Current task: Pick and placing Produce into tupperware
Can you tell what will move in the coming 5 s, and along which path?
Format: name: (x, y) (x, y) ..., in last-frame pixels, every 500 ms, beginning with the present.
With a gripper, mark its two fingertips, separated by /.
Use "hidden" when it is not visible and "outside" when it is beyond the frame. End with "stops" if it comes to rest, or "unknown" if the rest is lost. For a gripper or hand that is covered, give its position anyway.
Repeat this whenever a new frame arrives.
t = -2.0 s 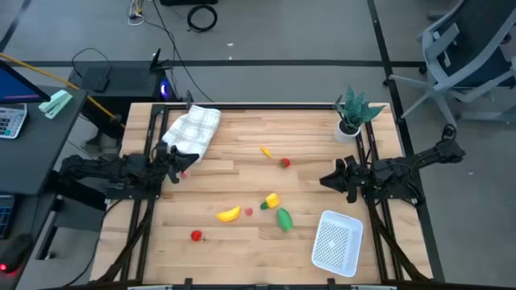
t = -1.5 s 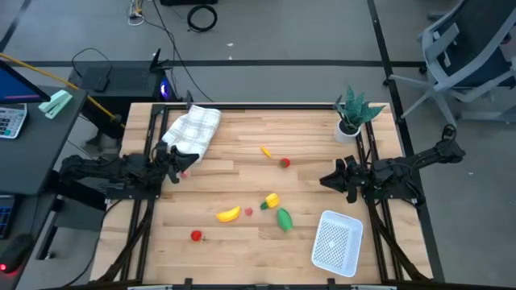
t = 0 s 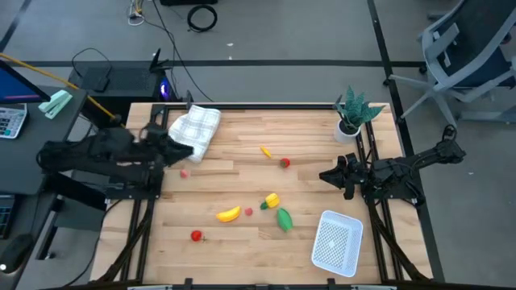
yellow banana: (229, 215) (229, 215) (229, 215) (229, 215) (229, 215) (229, 215) (230, 214) (250, 208) (303, 194) (328, 211) (333, 237)
robot's left gripper: (196, 150)/(196, 154) (222, 185)/(223, 191) (224, 201)/(225, 211) (230, 203)/(231, 214) (230, 203)/(232, 214) (229, 207)/(231, 219) (229, 208)/(231, 218) (248, 209)/(248, 217) (303, 189)/(301, 199) (340, 216)/(340, 225) (336, 234)/(334, 244)
robot's right gripper: (319, 177)/(319, 174) (331, 157)/(329, 157) (319, 165)/(318, 164) (319, 158)/(319, 157) (312, 143)/(316, 133) (281, 150)/(288, 138) (280, 149)/(289, 139) (295, 141)/(303, 133) (322, 133)/(329, 125) (337, 129)/(343, 120) (337, 130)/(343, 121)

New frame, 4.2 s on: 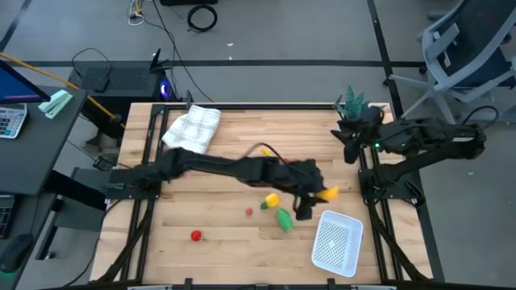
yellow banana: (325, 195) (330, 221) (331, 238) (338, 256) (342, 252) stops
robot's left gripper: (328, 193)/(328, 203) (336, 230)/(335, 239) (335, 235)/(333, 245) (336, 231)/(333, 244) (311, 206)/(309, 217) (287, 223)/(279, 234) (288, 208)/(283, 220) (254, 188)/(254, 200) (254, 185)/(255, 195) (249, 178)/(249, 187) (203, 154)/(206, 162)
robot's right gripper: (331, 131)/(337, 122) (337, 130)/(344, 120) (336, 131)/(343, 121) (336, 131)/(342, 121) (334, 138)/(339, 129) (328, 147)/(334, 137) (326, 174)/(328, 164) (304, 177)/(307, 166) (287, 184)/(285, 173) (284, 174)/(283, 164) (277, 173)/(276, 163)

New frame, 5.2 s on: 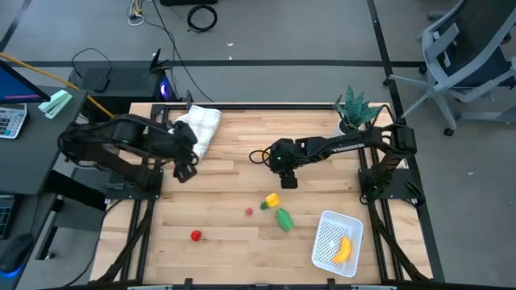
yellow banana: (343, 250) (343, 250) (343, 250) (343, 250) (343, 250) (348, 255) (347, 259) stops
white perforated plastic container: (337, 243) (337, 243) (337, 243) (337, 243) (337, 243) (343, 249) (344, 252) stops
robot's right gripper: (278, 173)/(277, 163) (278, 170)/(278, 161) (278, 165)/(278, 165) (287, 169)/(287, 169) (313, 209)/(313, 209) (317, 230)/(317, 230) (324, 228)/(324, 228) (338, 247)/(338, 247) (330, 238)/(330, 238) (327, 237)/(327, 237) (331, 237)/(331, 236)

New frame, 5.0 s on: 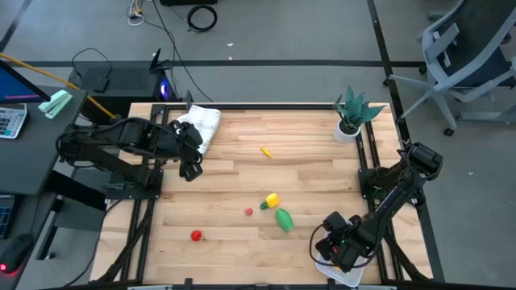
small slender yellow vegetable: (266, 152) (266, 152) (266, 152) (266, 152) (266, 152) hidden hidden hidden (296, 198) (326, 236) hidden
robot's left gripper: (199, 148)/(202, 155) (199, 147)/(203, 155) (201, 147)/(205, 155) (201, 145)/(206, 154) (201, 145)/(206, 154) (202, 145)/(206, 154) (202, 145)/(206, 154) (202, 145)/(206, 154) (203, 145)/(208, 153) (208, 144)/(213, 153) (208, 141)/(213, 149)
robot's right gripper: (331, 237)/(331, 236) (321, 239)/(326, 236) (306, 187)/(310, 183) (287, 155)/(293, 150) (271, 157)/(278, 152) (263, 160)/(270, 154) (266, 158)/(270, 154) (262, 165)/(262, 165) (302, 193)/(302, 193) (342, 253)/(342, 253) (338, 253)/(339, 252)

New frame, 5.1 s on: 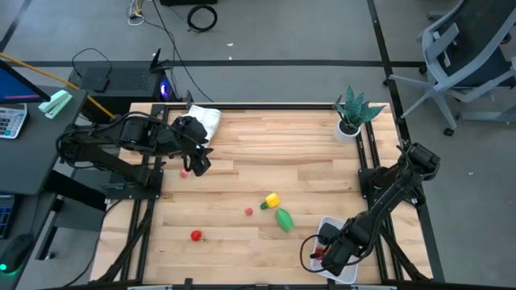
small pink fruit: (184, 173) (184, 173) (184, 173) hidden hidden hidden hidden hidden (279, 167) (296, 191) (325, 232)
robot's left gripper: (208, 141)/(213, 149) (208, 141)/(213, 149) (215, 164)/(219, 172) (183, 170)/(190, 176) (176, 180)/(183, 183) (178, 172)/(186, 174) (180, 173)/(188, 174) (198, 176)/(199, 176) (251, 158)/(251, 159) (315, 203)/(315, 203) (330, 236)/(330, 236)
robot's right gripper: (337, 254)/(339, 251) (331, 248)/(335, 241) (320, 227)/(325, 222) (309, 191)/(314, 187) (306, 188)/(311, 183) (306, 188)/(311, 183) (305, 184)/(310, 180) (305, 184)/(310, 180) (308, 165)/(314, 160) (332, 144)/(339, 139) (336, 151)/(342, 145)

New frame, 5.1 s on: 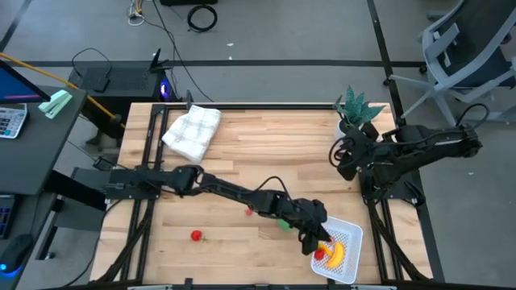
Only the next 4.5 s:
robot's left gripper: (331, 238)/(331, 239) (332, 239)/(332, 240) (330, 236)/(330, 237) (329, 235)/(328, 238) (332, 228)/(332, 236) (296, 209)/(296, 214) (247, 208)/(248, 219) (244, 213)/(244, 223) (222, 189)/(223, 198) (199, 159)/(200, 169)
robot's right gripper: (335, 154)/(340, 147) (334, 153)/(339, 146) (334, 152)/(339, 145) (334, 152)/(339, 145) (334, 152)/(339, 145) (334, 157)/(338, 150) (327, 178)/(328, 168) (317, 194)/(314, 181) (291, 203)/(287, 190) (278, 208)/(273, 195)

